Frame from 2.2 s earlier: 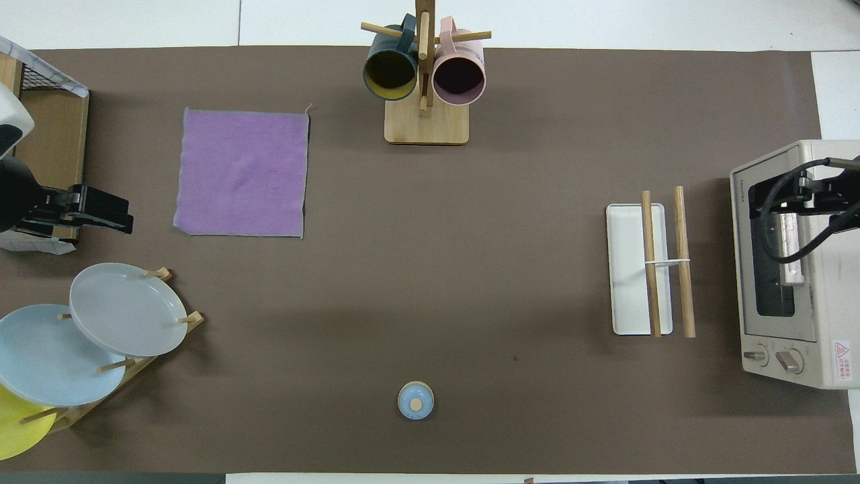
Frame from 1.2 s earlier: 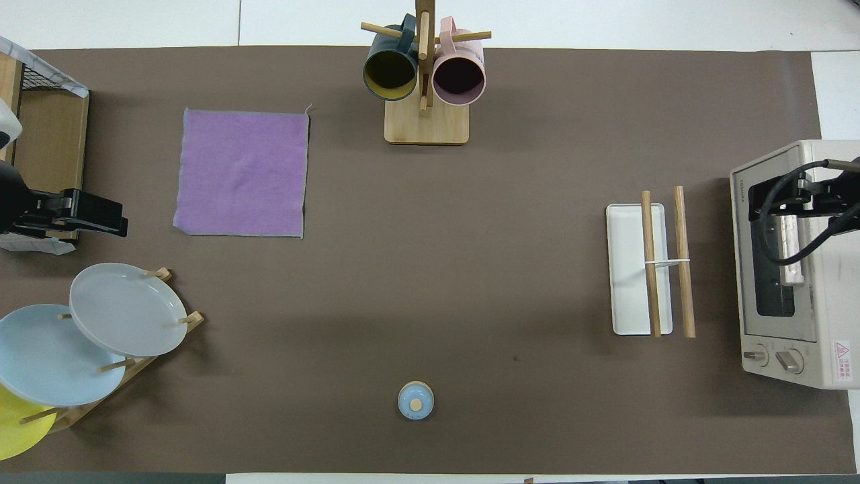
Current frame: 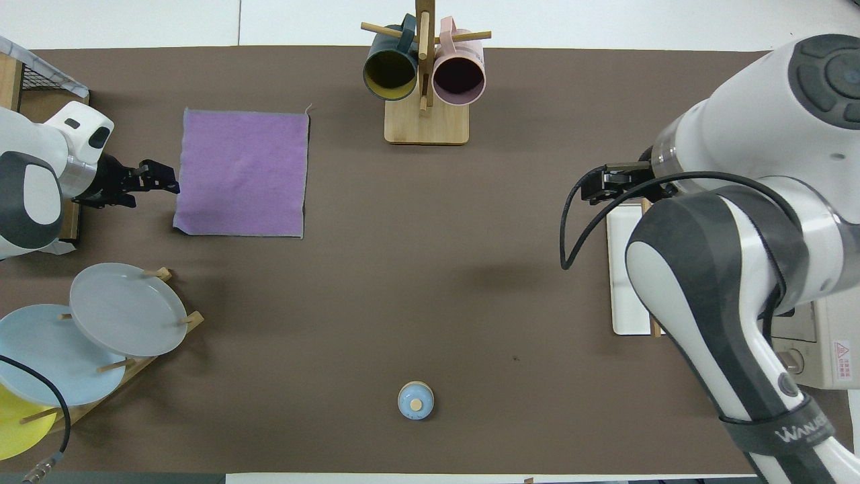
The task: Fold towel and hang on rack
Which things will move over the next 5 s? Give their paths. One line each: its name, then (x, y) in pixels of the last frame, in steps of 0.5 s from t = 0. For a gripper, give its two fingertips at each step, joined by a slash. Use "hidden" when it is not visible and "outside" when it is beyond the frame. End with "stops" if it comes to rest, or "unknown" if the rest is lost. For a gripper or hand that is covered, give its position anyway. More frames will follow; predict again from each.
purple and grey towel: (243, 173) (243, 173) (243, 173) (243, 173) (243, 173) (247, 174) (262, 177) (281, 182) stops
robot's left gripper: (172, 186)/(131, 200) (179, 195)/(148, 207) (183, 205)/(161, 215) (178, 214)/(173, 216) (175, 215)/(175, 215) (171, 201)/(170, 201) (270, 209)/(269, 209) (305, 222)/(299, 221) (284, 203)/(241, 204) (280, 210)/(243, 213) (281, 215)/(252, 216)
robot's right gripper: (657, 196)/(593, 196) (588, 203)/(528, 202) (559, 209)/(501, 205) (549, 210)/(493, 204) stops

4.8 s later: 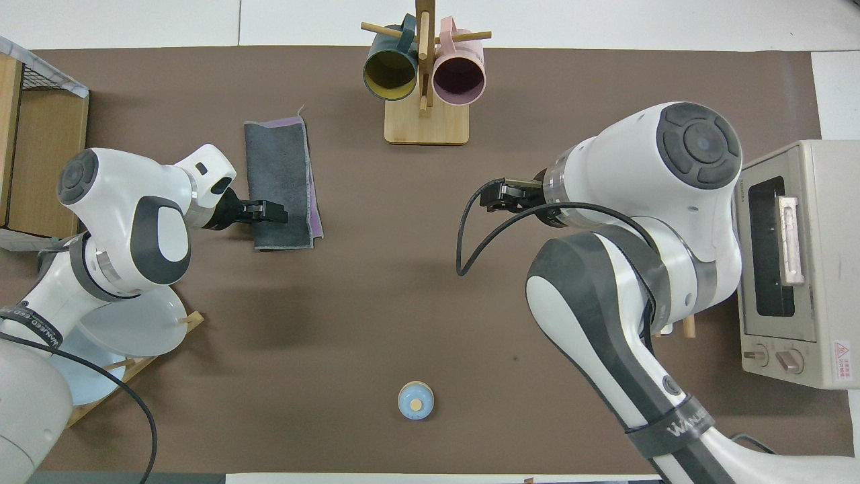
purple and grey towel: (282, 183) (283, 183) (280, 178) (283, 189) (312, 198) (325, 204) (355, 200) (362, 200) (360, 206) (393, 221) (445, 239)
robot's left gripper: (282, 214)/(249, 216) (270, 217)/(264, 217) (261, 207)/(261, 208) (267, 185)/(266, 186) (311, 183)/(311, 184) (335, 174)/(335, 175) (354, 169)/(354, 170) (355, 170)/(355, 171) (356, 171)/(356, 172) (356, 173)/(357, 175) (347, 146)/(355, 202)
robot's right gripper: (546, 214)/(491, 204) (535, 217)/(481, 206) (520, 219)/(470, 197) (498, 220)/(458, 181) (445, 217)/(430, 156) (392, 233)/(396, 166) (365, 240)/(373, 174) (371, 231)/(377, 167) (368, 207)/(369, 186) (369, 198)/(369, 196) (392, 207)/(391, 206)

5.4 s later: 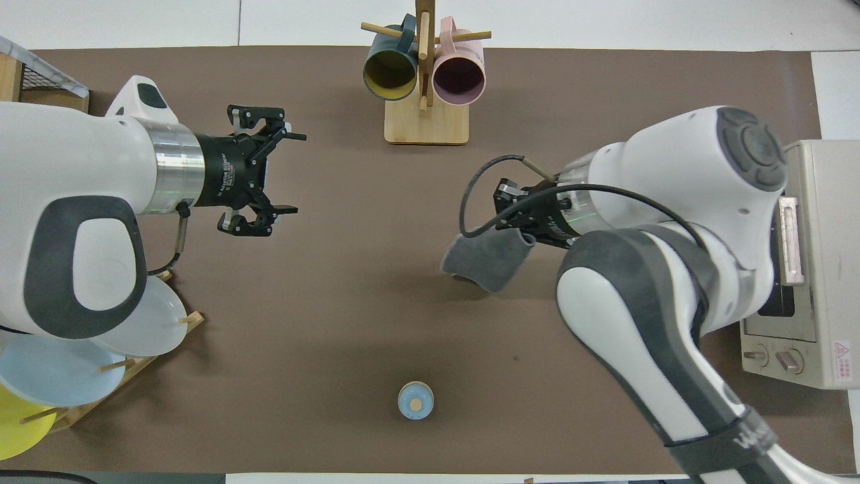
purple and grey towel: (490, 255) (603, 263) (636, 271) (650, 261) (666, 250) (661, 247) (653, 247) stops
robot's left gripper: (300, 136)/(294, 203) (232, 155)/(196, 203) (169, 175)/(105, 193) (158, 214)/(88, 217) (139, 220)/(65, 222) (139, 217)/(63, 219) (138, 217)/(63, 219) (130, 216)/(55, 219) stops
robot's right gripper: (498, 225)/(497, 224) (610, 249)/(609, 249) (688, 254)/(687, 254) (720, 246)/(719, 246) (746, 240)/(745, 241) (754, 245)/(741, 246) (786, 230)/(723, 239) (809, 218)/(737, 222) (823, 231)/(748, 234) (821, 219)/(747, 221) (824, 213)/(750, 214)

